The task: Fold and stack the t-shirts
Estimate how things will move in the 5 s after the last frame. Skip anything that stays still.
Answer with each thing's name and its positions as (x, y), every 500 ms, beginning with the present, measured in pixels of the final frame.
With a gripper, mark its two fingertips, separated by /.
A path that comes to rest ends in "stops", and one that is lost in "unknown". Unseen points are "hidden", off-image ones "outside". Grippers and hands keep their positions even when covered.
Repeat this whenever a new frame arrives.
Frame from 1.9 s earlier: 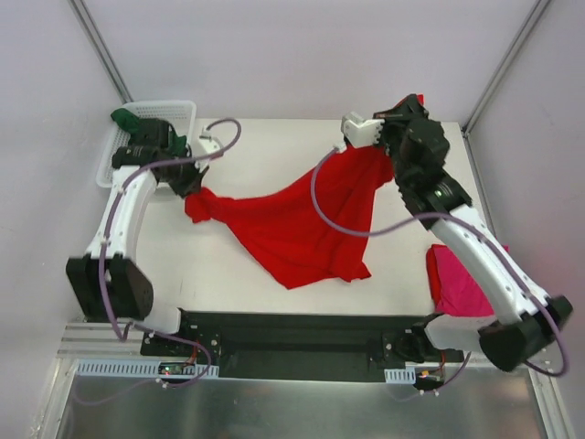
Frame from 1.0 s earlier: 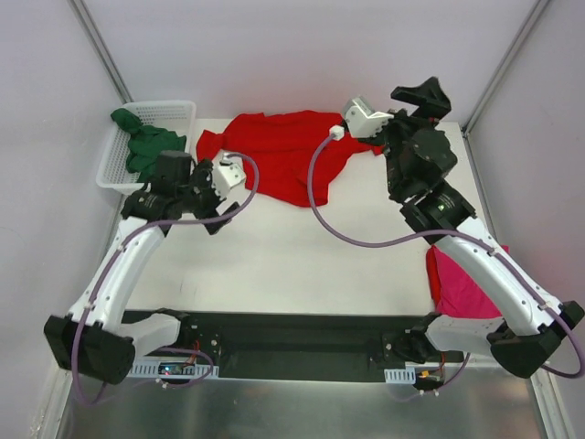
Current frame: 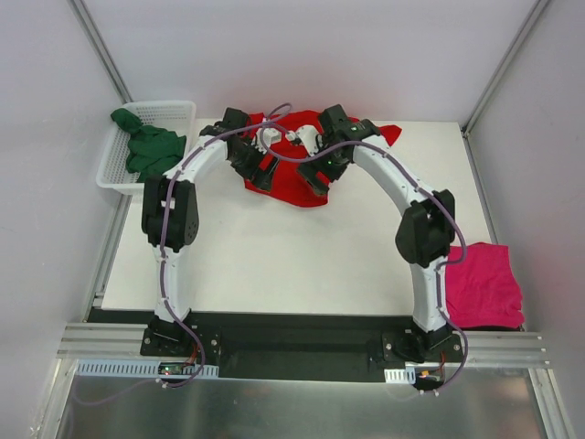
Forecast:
red t-shirt: (294, 152) (294, 152) (294, 156) (296, 164) (292, 173) (289, 182) (288, 187) (287, 188) (286, 188) (283, 195) (271, 221)
robot's left gripper: (254, 174)/(272, 189) (249, 183)/(268, 196) (254, 197)/(255, 197) (246, 205)/(247, 205) (239, 210)/(240, 211) (236, 219)/(237, 219) (230, 225)/(231, 226) (230, 227)/(231, 228) (230, 226)/(231, 227) (230, 226)/(231, 227) (213, 252)/(214, 253)
robot's right gripper: (317, 194)/(333, 172) (315, 194)/(332, 177) (313, 198)/(325, 186) (312, 219)/(324, 206) (326, 215)/(326, 215) (309, 224)/(320, 200) (293, 215)/(296, 210) (295, 243)/(305, 220) (288, 229)/(291, 223) (306, 235)/(306, 235) (296, 268)/(296, 268)

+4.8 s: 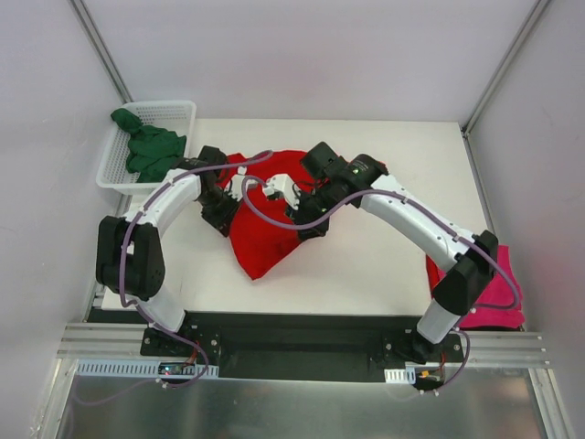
red t-shirt: (279, 203) (262, 243) (251, 259) (249, 260) (248, 259) (250, 257) (254, 255) (264, 253) (273, 251) (274, 251) (281, 249)
robot's left gripper: (227, 234)/(228, 235) (186, 260)/(186, 261) (156, 245)/(165, 276) (187, 214)/(206, 238) (215, 186)/(237, 202) (219, 191)/(240, 206) (268, 175)/(280, 198) (333, 154)/(333, 183) (326, 158)/(328, 187) (280, 175)/(294, 196) (303, 177)/(312, 198)
robot's right gripper: (299, 241)/(299, 241) (288, 288)/(288, 288) (280, 285)/(276, 257) (286, 231)/(293, 202) (320, 238)/(327, 211) (326, 254)/(330, 226) (313, 272)/(313, 243) (323, 274)/(321, 243) (328, 271)/(327, 240) (357, 227)/(368, 198) (366, 232)/(377, 200)

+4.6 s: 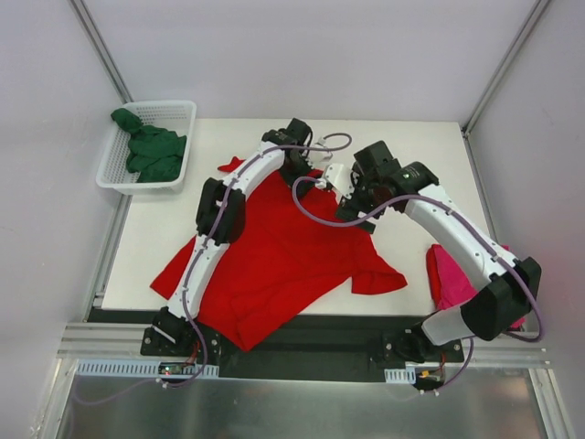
red t-shirt: (275, 251) (283, 249) (287, 238) (290, 237) (292, 235) (287, 230) (284, 229) (285, 228) (298, 222) (333, 216) (341, 218)
robot's left gripper: (289, 179)/(303, 199) (313, 167)/(318, 190) (287, 149)/(290, 179) (237, 219)/(255, 243) (218, 233)/(239, 245) (208, 211)/(228, 227) (205, 171)/(227, 191) (198, 210)/(221, 232) (184, 222)/(208, 246) (192, 216)/(215, 238) (245, 194)/(264, 214)
robot's right gripper: (359, 225)/(371, 194) (365, 235)/(376, 203) (376, 245)/(384, 213) (380, 254)/(386, 221) (383, 259)/(388, 226) (380, 257)/(384, 224) (378, 253)/(383, 220) (344, 218)/(352, 190) (360, 204)/(366, 177) (403, 218)/(412, 191) (396, 197)/(409, 167)

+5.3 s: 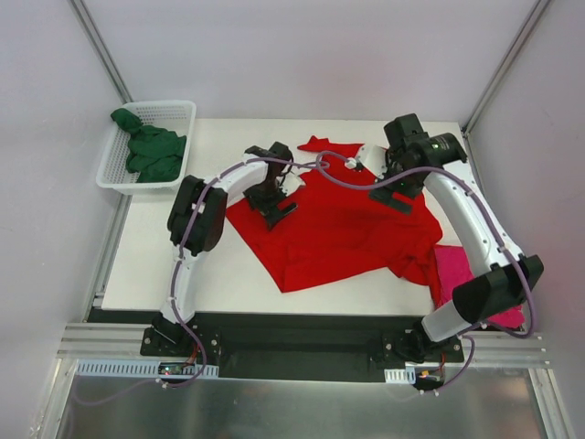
red t-shirt: (342, 218) (329, 209) (307, 201) (304, 201) (304, 201) (304, 201) (304, 201) (304, 201) (304, 202) (303, 203) (288, 220)
robot's left gripper: (253, 209)/(270, 229) (239, 178)/(251, 203) (221, 156)/(230, 184) (233, 194)/(249, 218) (239, 190)/(255, 211) (240, 186)/(255, 207) (236, 190)/(249, 206) (241, 198)/(247, 205) (238, 203)/(239, 204) (218, 241)/(219, 242) (196, 277)/(208, 294)
robot's right gripper: (402, 208)/(416, 176) (408, 219)/(422, 187) (408, 227)/(423, 196) (376, 239)/(387, 213) (373, 250)/(382, 224) (375, 253)/(384, 227) (376, 253)/(386, 226) stops

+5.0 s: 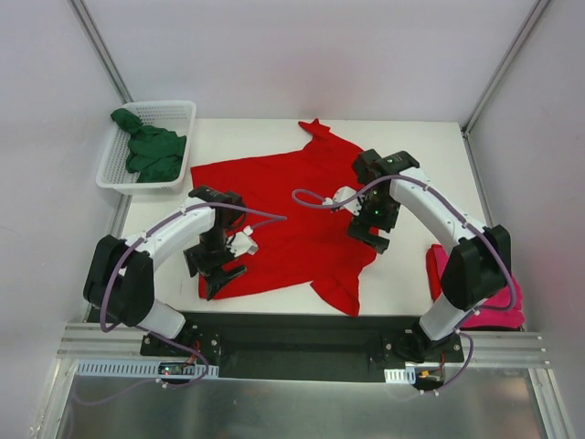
red t-shirt: (287, 221) (287, 221) (287, 220) (287, 219) (287, 219) (287, 219) (281, 214) (276, 209) (275, 209) (276, 209) (297, 209)
robot's left gripper: (194, 276)/(209, 298) (218, 214)/(236, 240) (240, 192)/(258, 211) (233, 170)/(248, 193) (245, 147)/(258, 173) (249, 161)/(258, 186) (241, 148)/(246, 176) (234, 144)/(241, 172) (185, 153)/(204, 183) (137, 228)/(164, 254) (134, 237)/(162, 263)
robot's right gripper: (380, 252)/(388, 225) (380, 248)/(388, 219) (370, 237)/(379, 213) (364, 256)/(371, 234) (365, 263)/(372, 243) (366, 268)/(373, 249) (371, 276)/(377, 258) (354, 252)/(360, 227) (340, 214)/(350, 187) (333, 197)/(344, 172) (362, 195)/(373, 171)

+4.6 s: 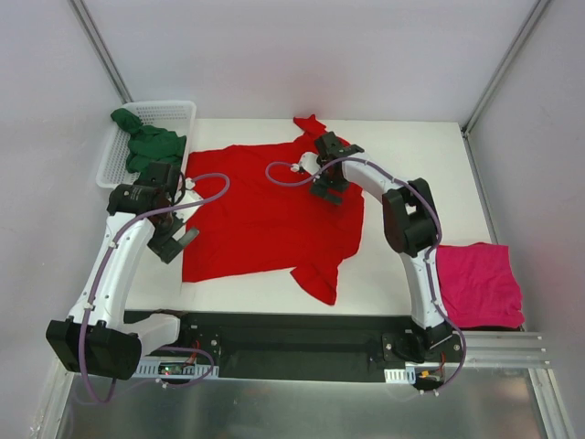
red t-shirt: (276, 209) (304, 209) (320, 212) (320, 212) (320, 212) (316, 211) (313, 210) (310, 209) stops
robot's left gripper: (135, 231)/(163, 258) (133, 237)/(162, 262) (141, 221)/(170, 246) (209, 176)/(230, 199) (233, 189)/(251, 209) (237, 196)/(252, 216) (230, 186)/(240, 210) (219, 173)/(232, 198) (238, 172)/(252, 195) (236, 212)/(250, 233) (240, 206)/(253, 226)
robot's right gripper: (338, 201)/(349, 176) (374, 194)/(387, 170) (380, 208)/(391, 184) (377, 208)/(388, 184) (378, 208)/(389, 184) (377, 210)/(388, 187) (383, 218)/(395, 194) (377, 218)/(389, 193) (369, 240)/(383, 217) (367, 256)/(380, 233) (366, 248)/(378, 225)

